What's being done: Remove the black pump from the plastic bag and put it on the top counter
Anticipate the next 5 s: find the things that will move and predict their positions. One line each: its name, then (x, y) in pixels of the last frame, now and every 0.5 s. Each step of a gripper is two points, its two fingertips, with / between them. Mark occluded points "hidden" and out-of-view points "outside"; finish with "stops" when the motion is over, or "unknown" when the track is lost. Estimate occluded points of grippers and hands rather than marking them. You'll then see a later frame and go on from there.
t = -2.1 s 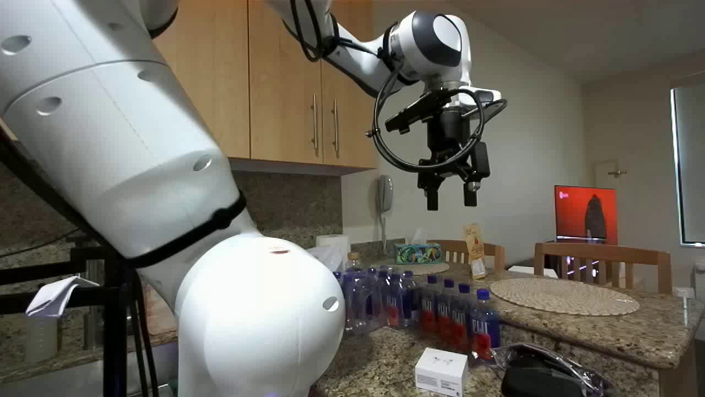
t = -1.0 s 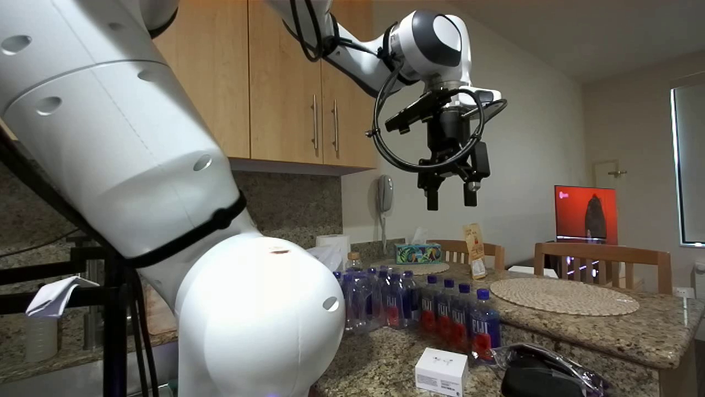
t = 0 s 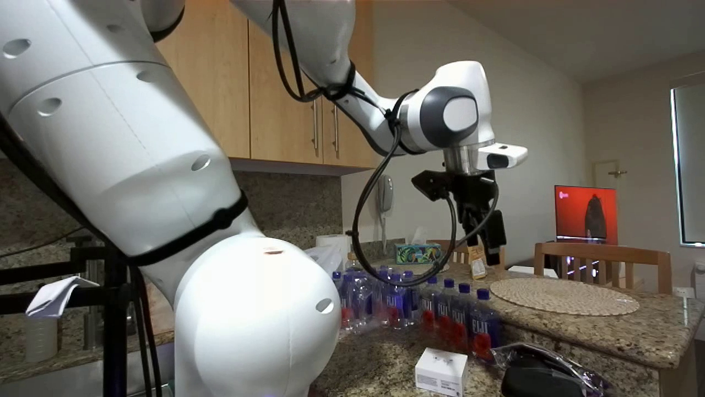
gripper: (494, 265)/(475, 247) (514, 292)/(498, 268) (507, 322)/(491, 296) (500, 382)/(485, 352) (501, 380)/(490, 352) (517, 371)/(511, 344) (526, 370)/(523, 357) (517, 365)/(514, 352) (510, 373)/(507, 358) (510, 367)/(508, 355) (521, 365)/(520, 360)

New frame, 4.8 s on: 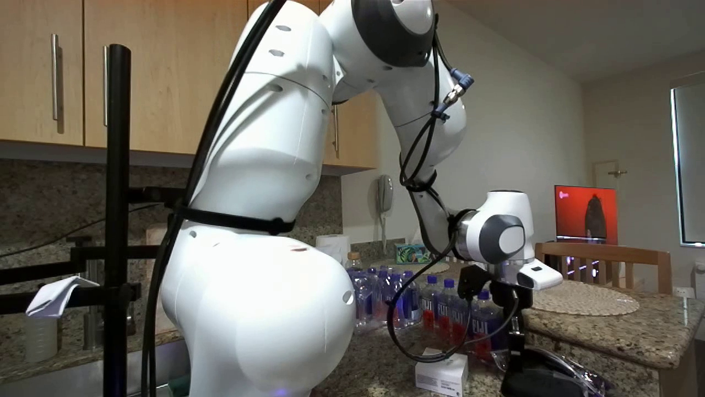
black bulb pump: (530, 363) (530, 363) (530, 363) (530, 363) (530, 363) (530, 363) (530, 365) (530, 366) (520, 362) stops
clear plastic bag: (549, 371) (552, 368) (554, 367) (554, 364) (553, 361) (553, 362) (553, 363) (553, 365) (543, 360) (534, 360) (534, 364)
gripper: (516, 364)/(515, 358) (529, 367)/(528, 360) (540, 372)/(539, 362) (537, 360)/(537, 359) (533, 351)/(532, 349) (544, 348)/(543, 346) (540, 364)/(539, 362) (541, 373)/(541, 366) (527, 375)/(527, 353) (514, 375)/(514, 349) (516, 372)/(515, 359)

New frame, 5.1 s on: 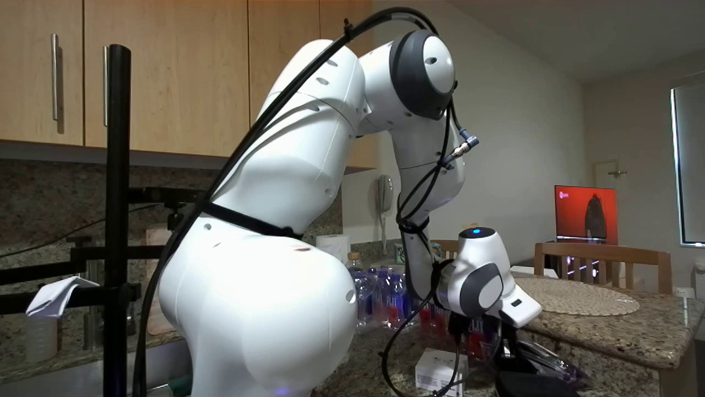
black bulb pump: (517, 367) (517, 365) (514, 352) (510, 335) (513, 309) (527, 284) (531, 271) (537, 261) (551, 260) (574, 268) (595, 284)
gripper: (516, 371)/(516, 361) (518, 368)/(517, 365) (507, 358)/(506, 355) (507, 332)/(506, 330) (508, 309)/(507, 306) (526, 282)/(525, 279) (533, 261)/(532, 259) (532, 261)/(532, 259) (542, 255)/(541, 253) (577, 265)/(577, 263) (597, 286)/(597, 284)

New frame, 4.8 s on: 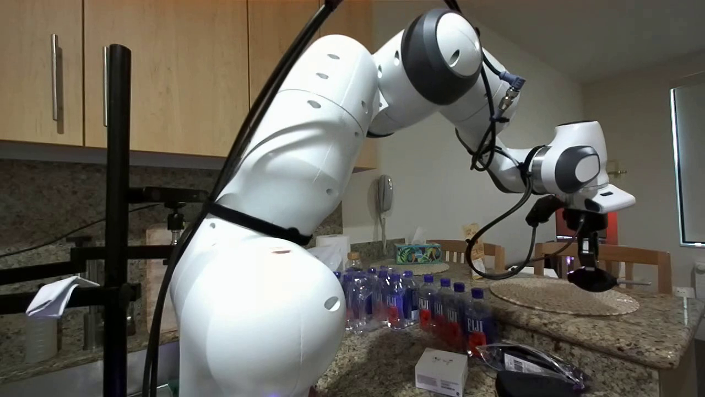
black bulb pump: (595, 280) (595, 289) (596, 297) (597, 305) (601, 310) stops
gripper: (593, 278)/(593, 276) (599, 290)/(600, 288) (597, 296)/(598, 295) (596, 294)/(600, 288) (596, 292)/(601, 285) (587, 287)/(594, 276) (575, 280)/(583, 271) (569, 289)/(571, 284) (548, 281)/(539, 278) (540, 281)/(520, 278) (551, 272)/(520, 268)

